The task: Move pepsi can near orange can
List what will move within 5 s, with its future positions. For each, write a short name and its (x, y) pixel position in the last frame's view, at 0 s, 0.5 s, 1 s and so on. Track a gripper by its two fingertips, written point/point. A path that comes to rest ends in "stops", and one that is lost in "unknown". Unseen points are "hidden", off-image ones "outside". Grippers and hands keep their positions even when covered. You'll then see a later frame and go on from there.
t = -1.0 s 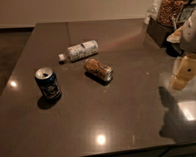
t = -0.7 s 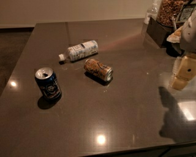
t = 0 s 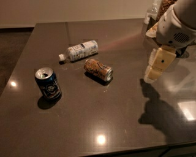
blue pepsi can: (48, 84) (48, 84) (48, 84) (48, 84) (48, 84) (48, 84) (48, 84) (48, 83) (46, 81) (59, 77) (74, 72)
robot gripper: (148, 81)/(147, 34) (118, 83)/(118, 35) (85, 92)/(82, 43) (67, 98)/(67, 49) (50, 105)/(51, 54) (47, 103)/(49, 58) (48, 98)/(49, 62) (45, 90)/(46, 69) (44, 87)/(45, 67) (57, 82)/(59, 62) (73, 77)/(75, 59)

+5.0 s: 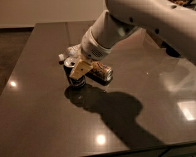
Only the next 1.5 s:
blue pepsi can: (74, 72) (77, 72) (80, 71) (82, 71)
robot gripper: (73, 77)/(75, 59) (76, 81)/(79, 54) (80, 85)/(84, 50) (83, 87)/(87, 47)

